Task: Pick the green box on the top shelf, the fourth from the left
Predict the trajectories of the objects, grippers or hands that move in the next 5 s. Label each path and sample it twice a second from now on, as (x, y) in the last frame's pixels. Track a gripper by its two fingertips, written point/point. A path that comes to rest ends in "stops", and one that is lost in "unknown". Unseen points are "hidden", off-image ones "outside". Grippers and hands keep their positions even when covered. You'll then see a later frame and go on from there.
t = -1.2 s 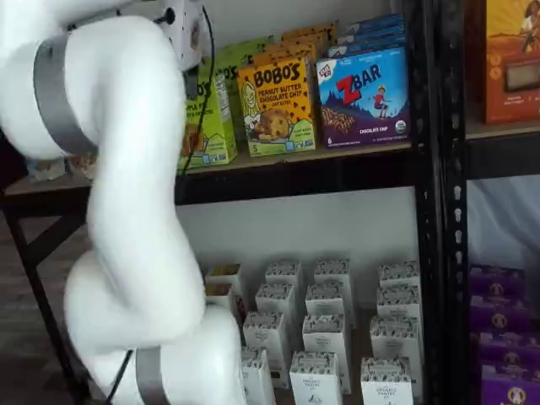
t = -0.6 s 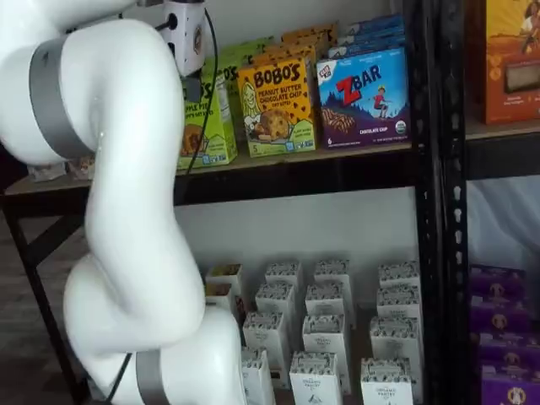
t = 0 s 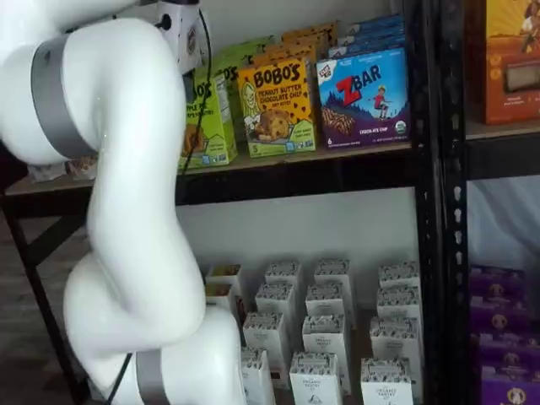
robot gripper: (190, 100)/(160, 103) (185, 90)/(156, 92) (187, 77)/(159, 78) (191, 68)/(164, 69) (196, 63)/(171, 64) (202, 64)/(177, 65) (207, 67)/(183, 68) (210, 72)/(185, 74) (211, 84)/(187, 86) (212, 93)/(188, 97) (213, 101)/(190, 104)

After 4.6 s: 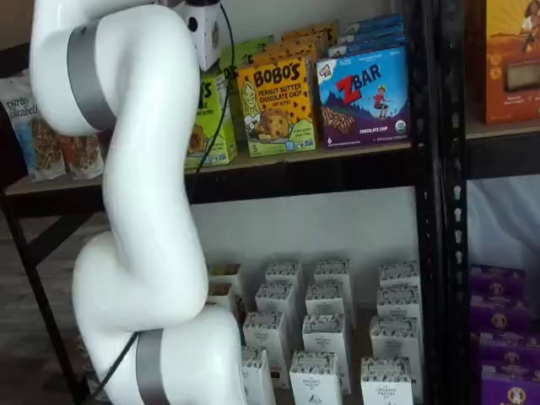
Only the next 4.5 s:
green Bobo's apple pie box: (202, 122) (202, 122) (202, 122) (202, 122) (202, 122) (201, 122) (199, 120) (195, 118) (193, 117) (192, 121)
robot gripper: (213, 95)/(188, 99) (213, 102)/(190, 105) (213, 105)/(192, 109) (212, 106)/(197, 111) (211, 107)/(200, 112) (210, 107)/(201, 112) (208, 105)/(199, 110) (203, 102)/(194, 107) (200, 102)/(191, 107) (200, 106)/(191, 111)

